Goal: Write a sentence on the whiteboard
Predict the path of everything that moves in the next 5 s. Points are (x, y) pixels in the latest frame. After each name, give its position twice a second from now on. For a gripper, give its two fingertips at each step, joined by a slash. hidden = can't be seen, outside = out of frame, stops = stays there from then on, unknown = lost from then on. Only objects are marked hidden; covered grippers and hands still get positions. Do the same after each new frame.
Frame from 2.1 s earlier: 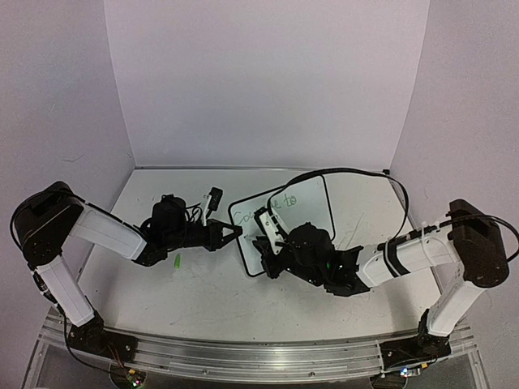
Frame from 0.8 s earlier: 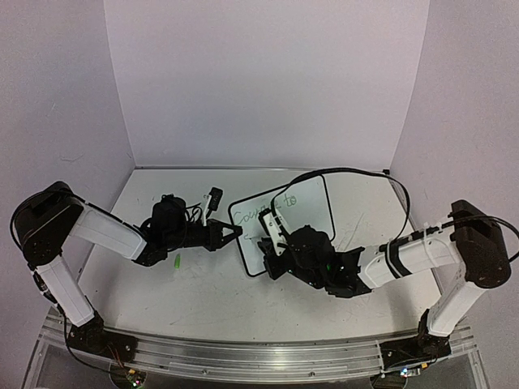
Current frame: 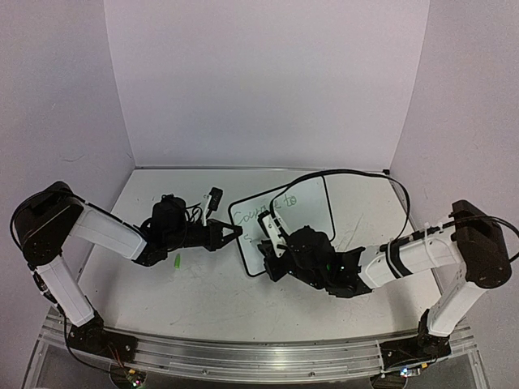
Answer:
green marker: (259, 245) (258, 244) (261, 237) (260, 236) (260, 236) (259, 236) (259, 236) (259, 236) (261, 240) (262, 243) (270, 238)
robot's right gripper: (261, 245)/(263, 244) (258, 245)/(260, 244) (261, 238)/(264, 237) (261, 236)/(263, 234) (261, 236)/(263, 234) (261, 237)/(264, 236) (262, 237)/(264, 236) (262, 237)/(264, 236) (262, 237)/(264, 236) (263, 244)/(266, 243) (270, 237)/(272, 236)

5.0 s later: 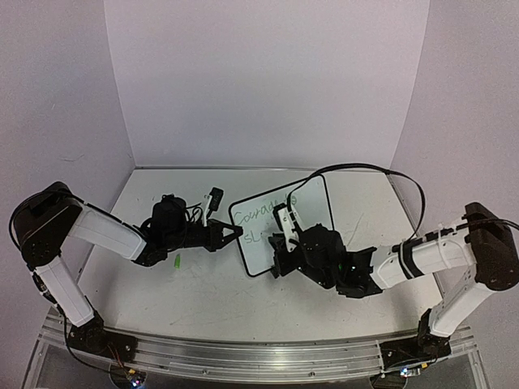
green marker: (270, 238) (264, 238) (258, 239) (264, 237) (268, 236) stops
robot's right gripper: (271, 239)/(273, 238) (260, 240)/(262, 238) (259, 239)/(261, 238) (268, 237)/(270, 236) (270, 236)/(273, 235) (270, 236)/(272, 235) (267, 237)/(270, 235) (268, 239)/(270, 238) stops

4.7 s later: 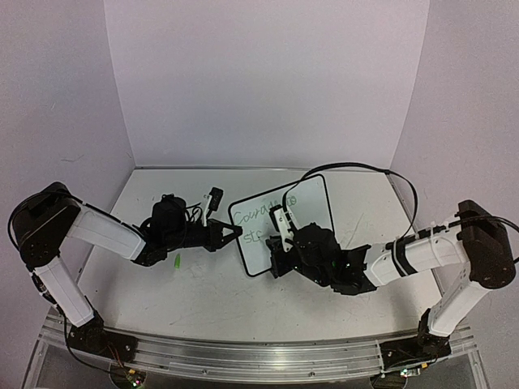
green marker: (268, 240) (268, 238) (267, 233) (267, 233) (271, 237) (278, 236) (272, 230) stops
robot's right gripper: (269, 241)/(271, 240) (271, 238)/(273, 237) (269, 233)/(271, 232) (269, 233)/(271, 232) (272, 238)/(274, 238) (280, 238)/(282, 237) (272, 231)/(275, 230) stops

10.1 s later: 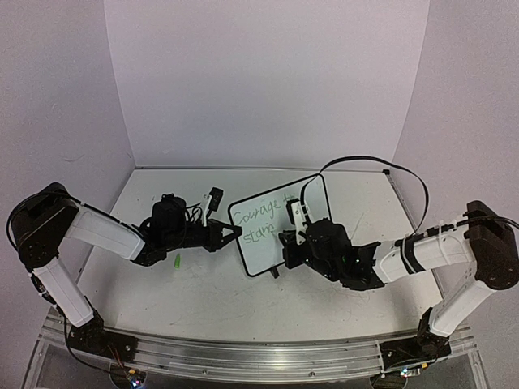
green marker: (280, 234) (279, 230) (279, 223) (279, 224) (282, 229) (289, 224) (291, 224) (290, 225) stops
robot's right gripper: (282, 235)/(284, 234) (281, 230)/(283, 229) (280, 223)/(282, 222) (281, 225)/(283, 224) (283, 232)/(285, 231) (296, 219)/(298, 219) (292, 225)/(294, 224) (292, 226)/(294, 226) (289, 226)/(291, 225) (287, 231)/(289, 230) (290, 231)/(292, 231)

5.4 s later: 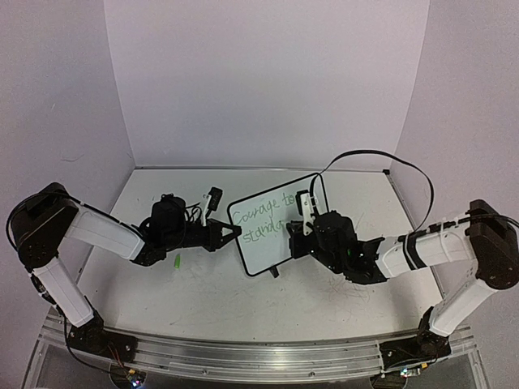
green marker: (288, 224) (289, 224) (292, 225) (289, 219) (289, 219) (291, 225) (298, 218) (294, 217) (293, 218) (296, 224) (304, 215)
robot's right gripper: (289, 225)/(292, 224) (290, 226)/(292, 225) (295, 224)/(297, 223) (291, 219)/(293, 218) (291, 219)/(293, 219) (292, 227)/(295, 226) (298, 219)/(300, 218) (294, 216)/(296, 215) (295, 217)/(297, 217) (298, 226)/(300, 225) (305, 214)/(307, 213)

